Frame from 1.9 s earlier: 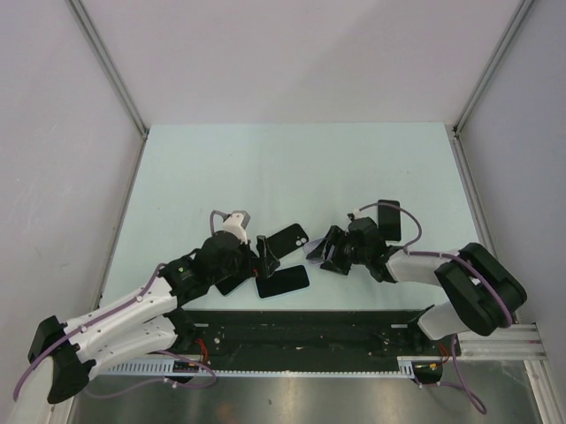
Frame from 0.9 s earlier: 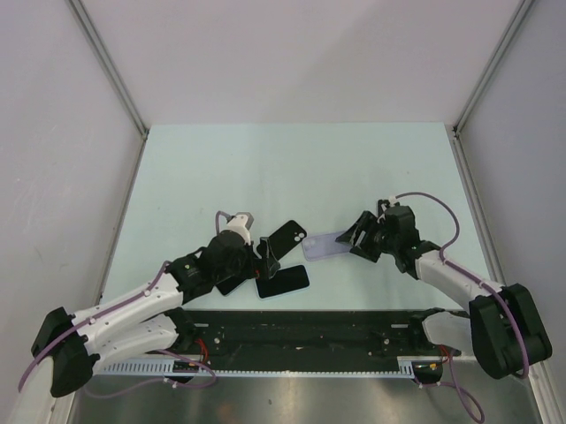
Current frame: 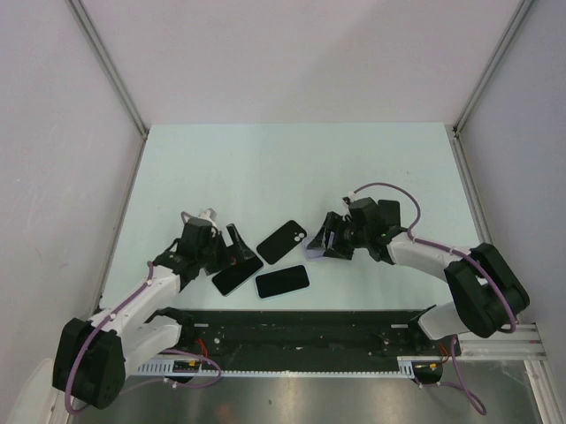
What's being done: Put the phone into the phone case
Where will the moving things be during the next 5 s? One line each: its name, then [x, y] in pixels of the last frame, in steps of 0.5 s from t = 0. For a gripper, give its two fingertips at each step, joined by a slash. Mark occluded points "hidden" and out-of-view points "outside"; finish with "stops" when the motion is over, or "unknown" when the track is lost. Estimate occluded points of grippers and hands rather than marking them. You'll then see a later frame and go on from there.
black phone: [237, 272] [237, 272] [237, 272] [234, 270] [233, 266] [239, 260] [248, 257] [253, 254] stops
black case with camera holes: [282, 242] [282, 242] [282, 242] [282, 241] [278, 235] [278, 226] [278, 221] [278, 216] stops
robot's left gripper: [229, 263]/[252, 253] [214, 266]/[234, 249] [215, 264]/[235, 248] [218, 265]/[236, 249] [219, 267]/[234, 249] [228, 268]/[241, 251] [248, 268]/[261, 253] [245, 240]/[261, 231] [227, 242]/[248, 231] [224, 247]/[247, 236] [227, 249]/[249, 239]
robot's right gripper: [309, 247]/[324, 253] [270, 247]/[285, 250] [258, 265]/[272, 267] [244, 260]/[255, 266] [238, 252]/[247, 259] [237, 241]/[245, 248] [237, 238]/[246, 243] [253, 218]/[264, 224] [263, 234]/[277, 238] [266, 257]/[280, 259] [262, 259]/[275, 262]

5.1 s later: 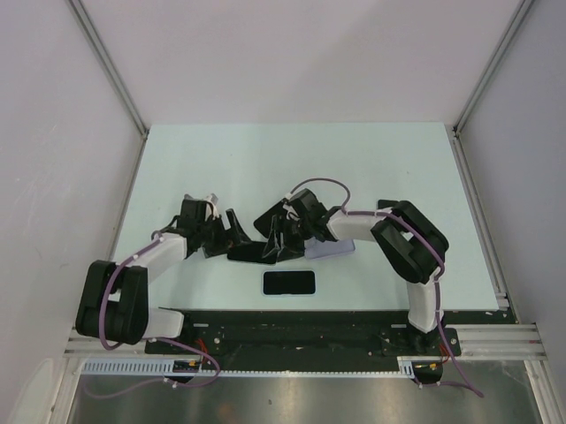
black phone: [252, 252] [259, 249] [260, 244] [262, 239] [263, 238] [261, 229] [258, 207] [261, 200] [263, 194] [269, 195] [298, 197]
robot's left gripper: [229, 250]/[250, 241] [234, 254]/[254, 246] [236, 248]/[251, 242] [243, 232]/[257, 229] [256, 237]/[256, 237] [253, 235]/[254, 235] [247, 206]/[248, 206] [253, 195]/[253, 195] [254, 197]/[254, 197] [252, 199]/[256, 198] [258, 217]/[269, 211]
robot's right gripper: [264, 254]/[278, 259] [272, 246]/[285, 250] [271, 247]/[285, 250] [269, 248]/[283, 251] [268, 250]/[282, 252] [273, 246]/[287, 248] [293, 224]/[308, 226] [296, 207]/[300, 206] [287, 201]/[287, 203] [283, 201]/[283, 201] [318, 198]/[318, 198]

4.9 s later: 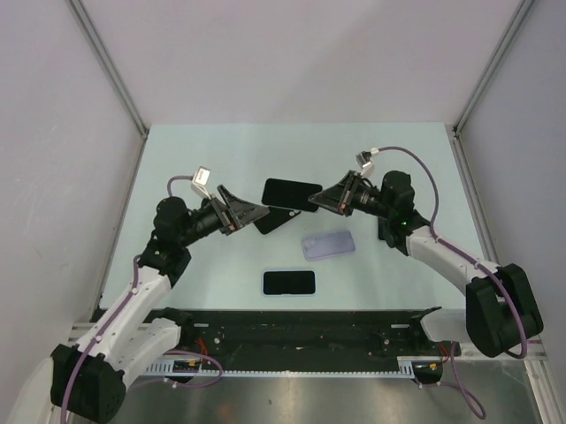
black phone: [291, 195] [339, 211] [347, 227] [335, 242] [328, 243] [317, 244] [308, 245] [306, 247] stops
lavender phone case: [328, 245] [328, 245] [328, 245] [331, 245] [327, 245] [318, 246] [308, 247] [306, 249] stops
robot's left gripper: [258, 214]/[267, 209] [268, 244]/[283, 234] [283, 257]/[305, 251] [284, 252]/[307, 247] [285, 252]/[308, 247] [284, 251]/[307, 247] [281, 249]/[305, 245] [282, 249]/[306, 246] [283, 250]/[308, 249] [290, 237]/[310, 237] [287, 250]/[305, 250]
robot's right gripper: [310, 198]/[311, 198] [358, 214]/[358, 214] [362, 227]/[363, 227] [350, 240]/[350, 240] [344, 241]/[344, 241] [324, 243]/[324, 243] [319, 243]/[319, 243] [320, 246]/[321, 246] [321, 248]/[321, 248] stops

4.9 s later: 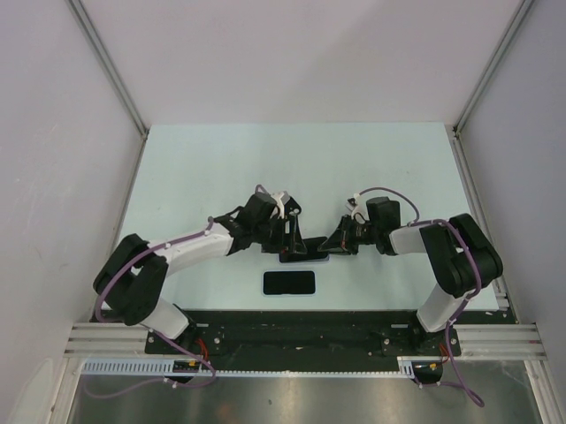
robot's right gripper: [320, 250]/[320, 250] [320, 252]/[320, 252] [316, 252]/[319, 254] [311, 253]/[322, 255] [313, 254]/[327, 254] [326, 253]/[341, 250] [339, 249]/[351, 255] [324, 254]/[329, 257] [323, 256]/[326, 257] [323, 259]/[327, 260] [327, 257]/[330, 256]

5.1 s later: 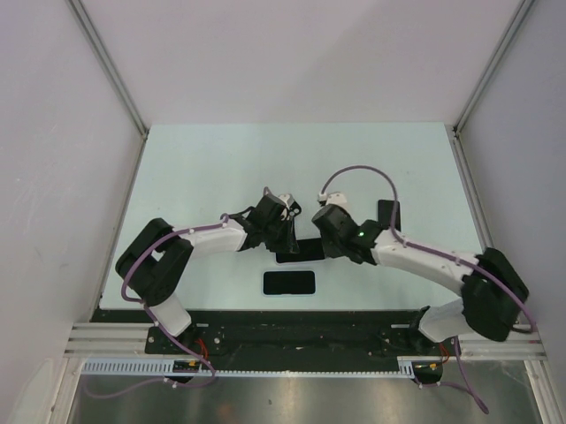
black phone: [301, 251] [301, 251] [301, 251] [301, 251] [301, 251] [301, 251] [301, 251] [301, 251] [301, 249] [308, 241] [327, 224]
lavender phone case: [301, 251] [301, 251] [301, 251] [301, 251] [301, 251] [301, 251] [301, 251] [301, 251] [301, 250] [308, 242] [327, 225]
robot's left gripper: [293, 251]/[298, 251] [293, 251]/[298, 251] [293, 251]/[298, 251] [293, 251]/[298, 251] [296, 249]/[301, 249] [297, 247]/[303, 247] [278, 241]/[295, 243] [250, 249]/[267, 245] [268, 259]/[279, 255] [285, 253]/[293, 251] [305, 231]/[312, 229]
robot's right gripper: [328, 247]/[335, 246] [326, 241]/[337, 244] [322, 242]/[332, 245] [322, 238]/[324, 239] [322, 239]/[323, 239] [321, 237]/[322, 237] [334, 218]/[336, 218] [328, 243]/[337, 245] [316, 251]/[321, 253] [328, 241]/[333, 244] [348, 226]/[352, 229]

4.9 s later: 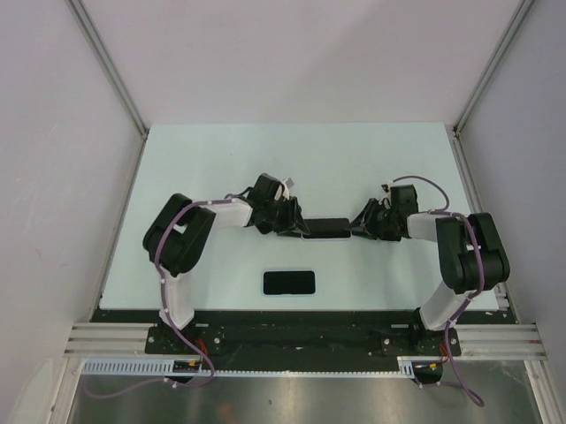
black phone: [325, 228] [338, 200] stops
lavender phone case: [325, 229] [338, 200] stops
black case with camera holes: [277, 216] [277, 216] [277, 216] [277, 216] [277, 216] [278, 214] [276, 226] [288, 241] [291, 246] stops
robot's left gripper: [303, 235]/[310, 233] [315, 196]/[323, 193] [297, 193]/[314, 190] [250, 208]/[273, 208] [255, 207]/[269, 208] [260, 214]/[262, 214] [264, 238]/[264, 238] [271, 261]/[295, 256] [274, 223]/[300, 226] [275, 218]/[295, 228] [292, 221]/[294, 223]
robot's right gripper: [346, 228]/[350, 231] [354, 207]/[358, 211] [350, 194]/[361, 202] [339, 209]/[352, 215] [326, 228]/[340, 233] [325, 230]/[339, 235] [323, 230]/[338, 235] [324, 232]/[338, 236] [320, 240]/[335, 244] stops

